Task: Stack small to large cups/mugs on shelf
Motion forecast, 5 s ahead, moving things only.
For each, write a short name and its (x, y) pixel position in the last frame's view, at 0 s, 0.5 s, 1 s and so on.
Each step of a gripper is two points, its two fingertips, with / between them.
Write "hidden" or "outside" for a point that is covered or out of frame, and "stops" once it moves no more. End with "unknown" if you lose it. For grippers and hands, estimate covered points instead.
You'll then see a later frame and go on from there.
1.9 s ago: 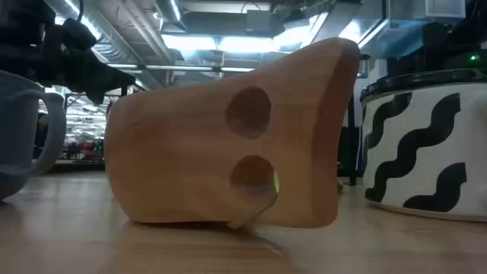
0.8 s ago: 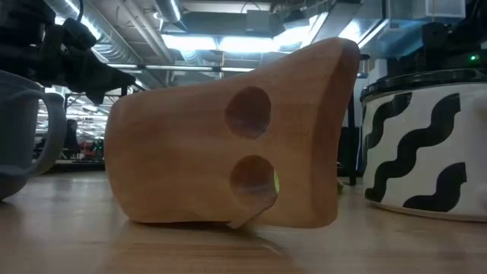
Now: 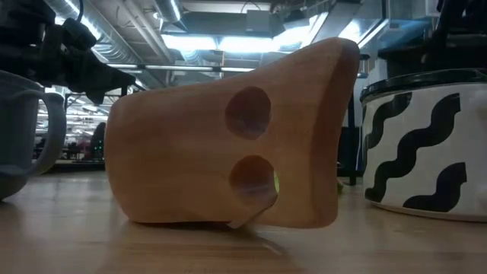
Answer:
robot's right gripper: (378, 50)/(378, 50) outside (334, 1)/(334, 1) outside outside outside outside outside outside outside outside

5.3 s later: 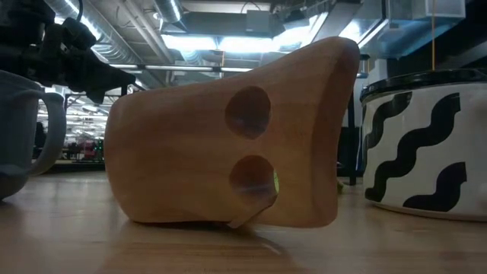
white mug with black wavy stripes: (441, 145) (441, 145) (441, 145) (441, 145) (439, 145) (428, 147) (409, 147) (399, 146) (375, 106) (346, 56) (320, 37)
robot's right gripper: outside outside outside outside (483, 73)/outside (438, 134)/outside (416, 153)/(439, 153) (420, 151)/(435, 150) (401, 108)/(413, 108) (354, 35)/(361, 37) (333, 24)/(339, 26)

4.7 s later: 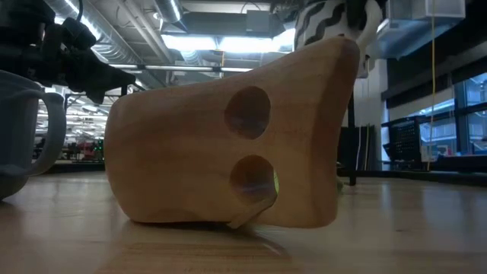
white mug with black wavy stripes: (335, 36) (310, 38) (299, 55) (287, 71) (285, 75) stops
robot's right gripper: (353, 25)/(359, 27) (325, 29)/(329, 31) (310, 47)/(314, 48) (300, 67)/(305, 68) (297, 70)/(301, 71) (289, 69)/(295, 70) (288, 67)/(295, 68) (290, 69)/(298, 70) (282, 66)/(295, 69) (285, 29)/(297, 34) outside

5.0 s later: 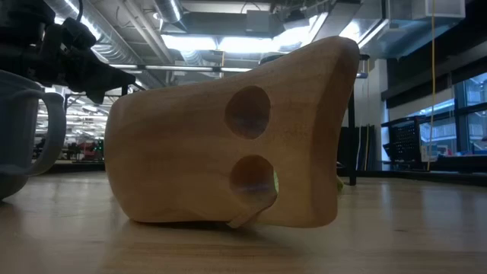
robot's left gripper: (135, 80)/(135, 80) (135, 80)/(135, 80) (135, 68)/(135, 68) outside outside outside outside (18, 49)/(17, 49) (17, 67)/outside outside outside
robot's right gripper: outside outside/(287, 7) outside outside outside (260, 8)/(272, 17) outside outside outside outside outside

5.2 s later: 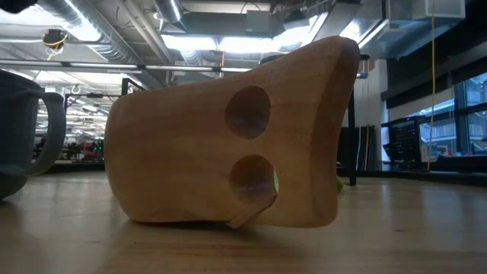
gray mug: (11, 135) (10, 135) (9, 135) (24, 137) (35, 138) (44, 140) (46, 140) (46, 140) (46, 140) (52, 140) (92, 104)
robot's left gripper: outside outside outside (64, 122)/(64, 122) (101, 122)/(97, 122) (103, 103)/(92, 102) (37, 72)/(42, 64) (6, 86)/(21, 82) (17, 107)/(34, 105) (24, 114)/(40, 112) (73, 103)/(74, 103)

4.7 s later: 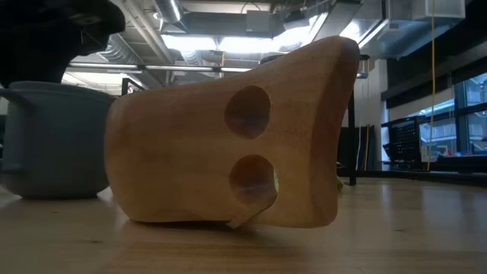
gray mug: (56, 140) (116, 79) (174, 70) (221, 63) (225, 64) (230, 66) (227, 68) (227, 71) (228, 72) (232, 75) (236, 75)
robot's left gripper: (37, 117)/(46, 115) (107, 70)/(108, 70) (174, 46)/(174, 46) (204, 66)/(204, 66) (209, 66)/(210, 66) (211, 65)/(212, 65) (207, 66)/(208, 66) (208, 70)/(209, 70) (210, 72)/(211, 72) (212, 71)/(217, 70) (213, 68)/(219, 66)

